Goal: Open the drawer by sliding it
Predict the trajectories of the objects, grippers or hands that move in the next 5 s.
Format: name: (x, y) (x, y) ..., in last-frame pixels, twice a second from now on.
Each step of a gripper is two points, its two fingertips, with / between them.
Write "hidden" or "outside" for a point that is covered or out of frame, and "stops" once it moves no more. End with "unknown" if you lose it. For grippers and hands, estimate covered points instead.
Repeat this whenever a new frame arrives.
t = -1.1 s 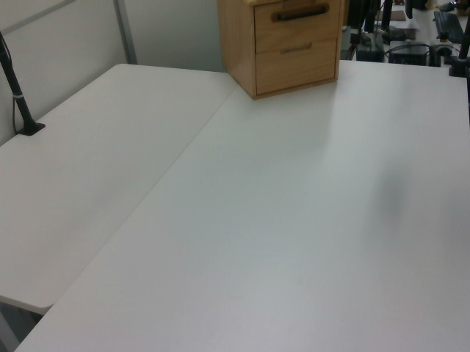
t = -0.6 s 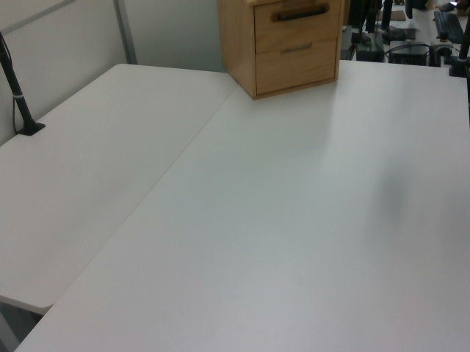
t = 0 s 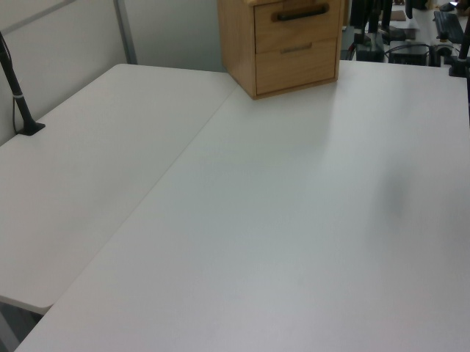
wooden drawer with black handle: (297, 25) (297, 25) (297, 25) (297, 25) (297, 25) (297, 25) (297, 25) (297, 25) (298, 25) (303, 28) (312, 32)
gripper: (373, 32)/(359, 44) (374, 33)/(361, 45) (372, 33)/(364, 46) (347, 11)/(348, 27) outside/(316, 22) (305, 8)/(305, 30) (301, 9)/(304, 31) (300, 10)/(302, 20) (301, 16)/(302, 20) (310, 19)/(311, 23) (323, 26)/(324, 30)

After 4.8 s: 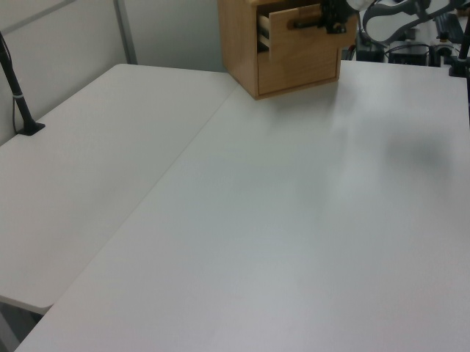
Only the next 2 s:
wooden drawer with black handle: (308, 30) (317, 34) (322, 36) stops
gripper: (318, 23)/(319, 27) (333, 29)/(335, 34) (349, 21)/(352, 27) (356, 14)/(365, 35) (377, 31)/(368, 44)

